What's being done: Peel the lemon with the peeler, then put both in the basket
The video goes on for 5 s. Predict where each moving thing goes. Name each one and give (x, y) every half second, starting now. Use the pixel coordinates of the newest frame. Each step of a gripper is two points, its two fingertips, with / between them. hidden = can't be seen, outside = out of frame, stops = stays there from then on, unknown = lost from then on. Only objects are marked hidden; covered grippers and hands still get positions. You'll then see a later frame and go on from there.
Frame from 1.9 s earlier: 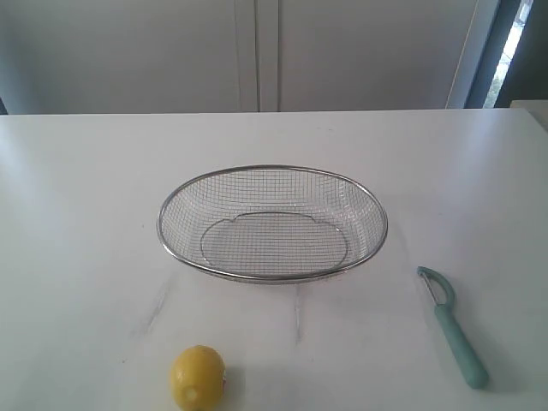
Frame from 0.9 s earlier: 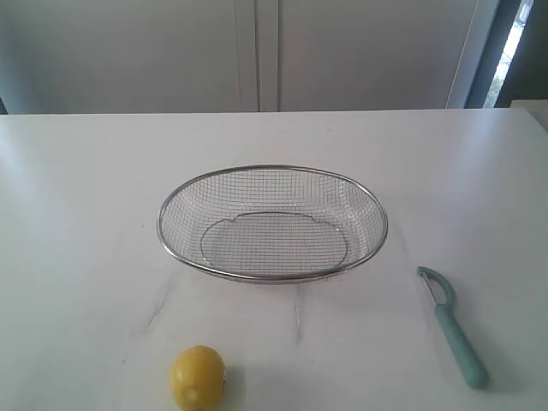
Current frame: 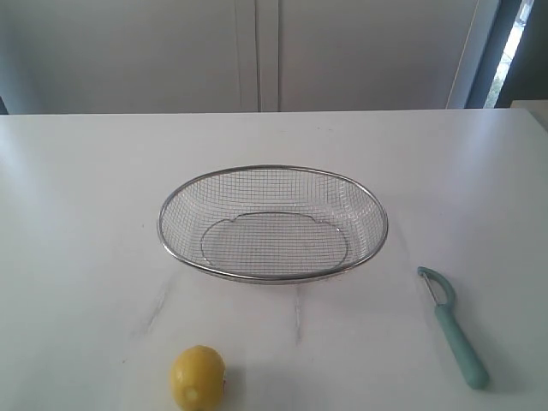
robot's right gripper: outside (540, 194)/(540, 194) (496, 247)/(496, 247) (470, 318)/(470, 318) (460, 325)/(460, 325) (454, 322)/(458, 321) (440, 334)/(479, 328) (443, 343)/(483, 338) (431, 346)/(470, 344) (429, 341)/(468, 339) (433, 337)/(471, 333)

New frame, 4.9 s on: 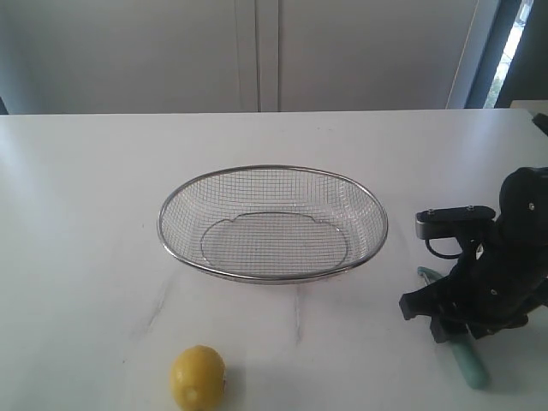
teal peeler: (454, 329) (454, 329) (454, 329) (458, 327) (457, 284) (440, 204) (431, 172) stops
robot's right gripper: (433, 337)/(471, 333) (433, 337)/(471, 333) (436, 345)/(472, 342) (441, 353)/(464, 351) (450, 304)/(474, 302) (415, 222)/(438, 220) (414, 200)/(436, 198) stops

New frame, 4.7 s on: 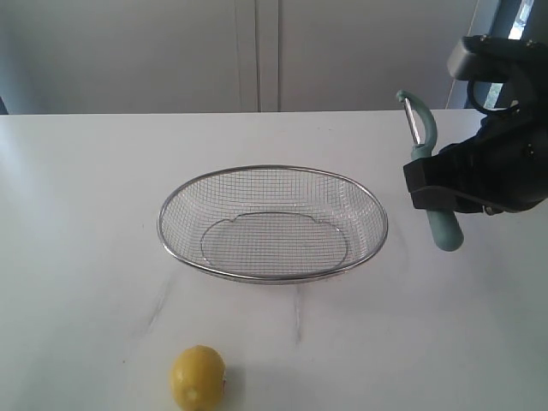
robot's left gripper: outside outside outside outside outside outside outside outside outside (73, 262)/(75, 263) (142, 262)/(144, 263)

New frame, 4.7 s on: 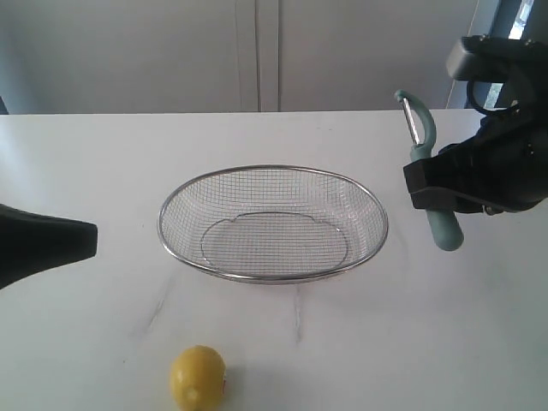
yellow lemon: (198, 379) (198, 379) (198, 379) (198, 379) (198, 379) (199, 380) (201, 382) (199, 383) (206, 318) (172, 239) (144, 242)
robot's left gripper: (91, 242)/(93, 243) (183, 286)/(186, 288) (151, 302)/(154, 304) (148, 340)/(215, 368) (153, 363)/(246, 378) (153, 371)/(245, 381) (169, 373)/(253, 383) (181, 372)/(241, 385) (202, 323)/(253, 362) (185, 182)/(216, 256) (147, 224)/(164, 306)

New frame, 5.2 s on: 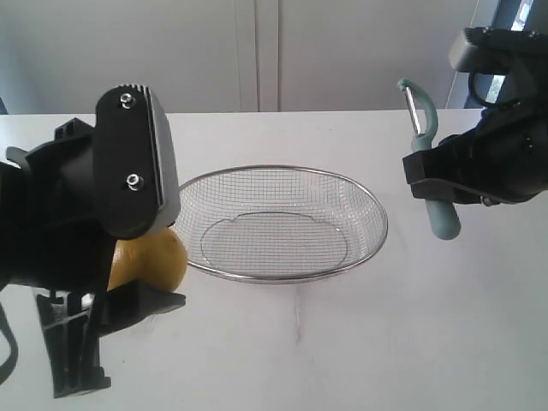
yellow lemon: (144, 260) (161, 253) (177, 246) (180, 245) (180, 245) (173, 250) (170, 252) (166, 255) (163, 257) (160, 257) (158, 257)
teal peeler: (431, 160) (361, 217) (292, 275) (245, 295) (218, 307) (216, 305) (215, 302) (214, 300) (214, 299) (213, 297) (226, 278)
robot's left gripper: (158, 221)/(176, 303) (190, 199)/(207, 279) (193, 203)/(207, 282) (195, 203)/(211, 282) (195, 203)/(211, 283) (188, 211)/(203, 290) (185, 212)/(199, 291) (181, 215)/(194, 294) (175, 215)/(187, 294) (171, 216)/(182, 294) (171, 216)/(182, 294)
robot's right gripper: (413, 189)/(436, 187) (354, 254)/(372, 249) (283, 306)/(298, 300) (235, 327)/(252, 320) (205, 336)/(223, 329) (201, 334)/(220, 328) (201, 333)/(220, 327) (202, 329)/(221, 323) (200, 326)/(219, 319) (201, 329)/(220, 323) (209, 312)/(229, 306)

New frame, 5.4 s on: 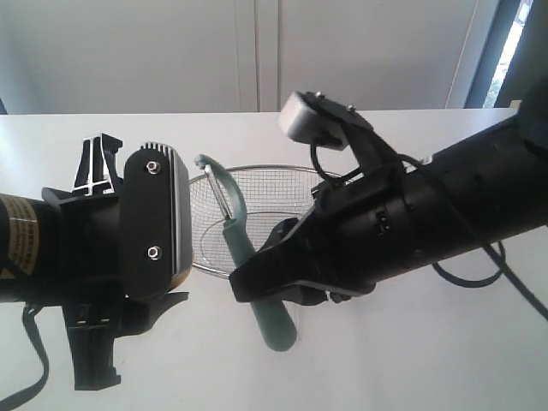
yellow lemon: (156, 258) (165, 252) (183, 235) (184, 235) (182, 237) (181, 238) (181, 236) (180, 238) (179, 239) stops
teal peeler: (245, 253) (306, 260) (272, 313) (219, 334) (217, 328) (225, 300) (234, 286) (241, 276) (232, 286) (223, 297) (216, 305)
robot's left gripper: (171, 216)/(181, 295) (177, 208)/(200, 282) (188, 197)/(224, 263) (188, 197)/(224, 263) (186, 199)/(221, 266) (185, 200)/(220, 267) (185, 199)/(219, 266) (185, 199)/(219, 266) (180, 200)/(213, 268) stops
robot's right gripper: (231, 288)/(252, 281) (302, 294)/(325, 288) (251, 339)/(271, 337) (196, 356)/(214, 355) (197, 354)/(214, 351) (205, 333)/(223, 329) (219, 314)/(237, 309) (239, 290)/(259, 286) (261, 302)/(281, 298) (233, 321)/(252, 319) (220, 319)/(239, 317)

